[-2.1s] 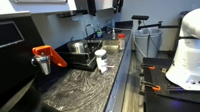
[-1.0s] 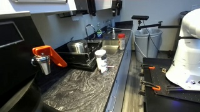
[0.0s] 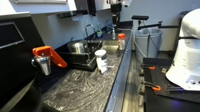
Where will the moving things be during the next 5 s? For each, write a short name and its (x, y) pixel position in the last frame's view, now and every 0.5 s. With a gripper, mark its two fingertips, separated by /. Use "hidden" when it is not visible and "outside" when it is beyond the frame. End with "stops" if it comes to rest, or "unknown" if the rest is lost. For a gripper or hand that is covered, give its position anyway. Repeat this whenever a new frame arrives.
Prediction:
gripper: (118, 25)/(116, 29) (118, 27)/(116, 30) (116, 35)/(116, 39) (116, 39)/(116, 45) (115, 45)/(115, 51) (116, 51)/(116, 54) (116, 55)/(117, 58) (117, 60)/(120, 65) (114, 63)/(116, 68) (112, 58)/(113, 65) (111, 59)/(113, 66)

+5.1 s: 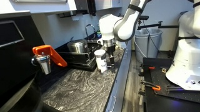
marker with red cap: (107, 67) (107, 67) (107, 67) (107, 67) (107, 67) (108, 67) (111, 65) (113, 61) (113, 57) (112, 55) (112, 54)
white cylindrical canister: (102, 62) (100, 62) (99, 62) (97, 62) stops
gripper: (111, 59)/(113, 66) (111, 61)/(112, 68) (109, 62)/(108, 69) (107, 65)/(106, 69) (106, 67)/(105, 68) (106, 67)/(106, 68) (110, 66)/(110, 67) (112, 61)/(112, 62) (112, 58)/(112, 58) (110, 55)/(111, 56) (110, 55)/(111, 56)

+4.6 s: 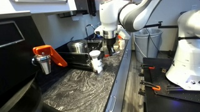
marker with red cap: (112, 54) (112, 54) (112, 50) (112, 44) (105, 36) (97, 28) (93, 21) (91, 20) (88, 3) hidden hidden
gripper: (110, 55)/(110, 55) (110, 54)/(111, 55) (110, 50)/(110, 51) (110, 44)/(110, 45) (102, 36)/(103, 37) (95, 27)/(95, 28) (91, 20)/(91, 21) (89, 19)/(89, 20) outside outside outside

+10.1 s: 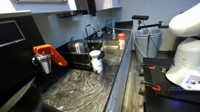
gripper: outside outside outside outside outside outside outside (87, 6)/(79, 7) (93, 17)/(87, 20) (100, 21)/(96, 24) (108, 19)/(109, 22)

